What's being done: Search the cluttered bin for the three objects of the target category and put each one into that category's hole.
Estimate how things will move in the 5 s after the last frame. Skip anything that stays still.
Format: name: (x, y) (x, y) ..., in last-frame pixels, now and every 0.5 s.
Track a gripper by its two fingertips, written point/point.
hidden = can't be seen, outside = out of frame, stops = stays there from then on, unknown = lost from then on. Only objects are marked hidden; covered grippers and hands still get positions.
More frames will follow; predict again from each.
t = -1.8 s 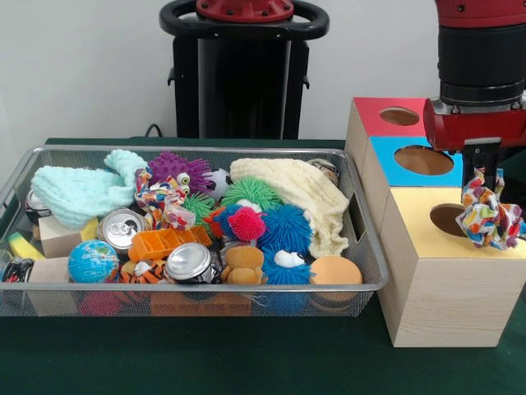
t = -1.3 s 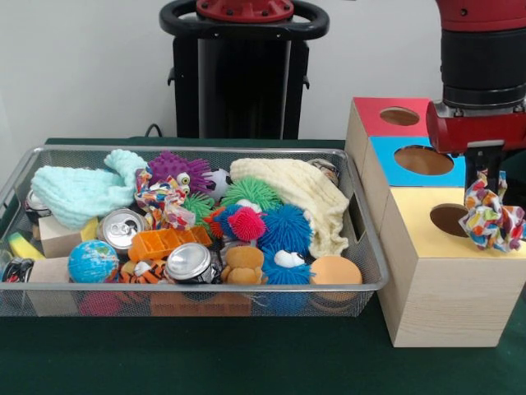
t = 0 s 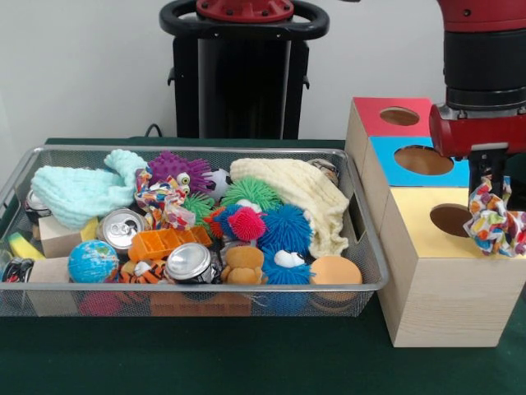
crumpled multicolored paper: (496, 221) (501, 221) (505, 221) (514, 218) (520, 211) (524, 198) (524, 200) (521, 200) (503, 199) (489, 199) (481, 202)
gripper: (478, 210)/(478, 210) (483, 210)/(483, 210) (487, 209)/(487, 209) (497, 208)/(497, 208) (503, 202)/(503, 202) (510, 189)/(510, 189) (502, 193)/(502, 193) (497, 195)/(497, 195) (479, 195)/(479, 195) (462, 195)/(462, 195) (452, 196)/(452, 196)

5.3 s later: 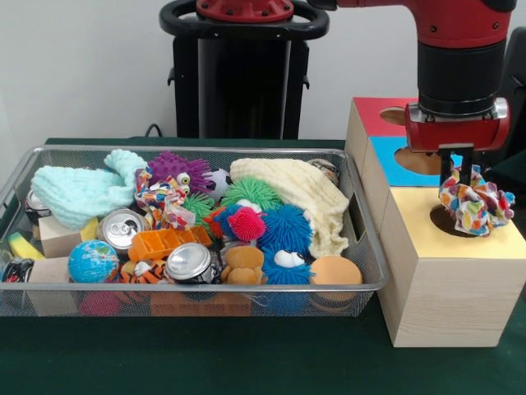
crumpled multicolored paper: (476, 204) (474, 211) (471, 222) (476, 221) (485, 223) (485, 227) stops
gripper: (448, 197)/(448, 197) (446, 207)/(446, 207) (442, 220)/(442, 220) (448, 219)/(433, 219) (459, 220)/(421, 220) (462, 221)/(424, 221) (465, 215)/(427, 215) (472, 193)/(432, 193) (483, 182)/(442, 183) (492, 156)/(449, 157) (498, 121)/(489, 121)

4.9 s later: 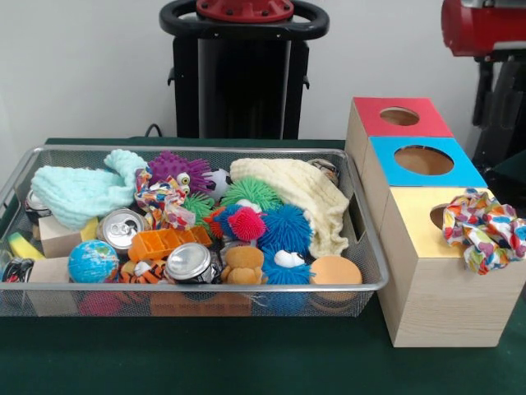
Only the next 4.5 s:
gripper: (499, 126)/(472, 127) (521, 109)/(521, 109) outside outside (518, 169)/(518, 169) (511, 181)/(511, 181) (512, 187)/(512, 187) (500, 212)/(500, 212) (486, 253)/(486, 253) (482, 288)/(482, 288)

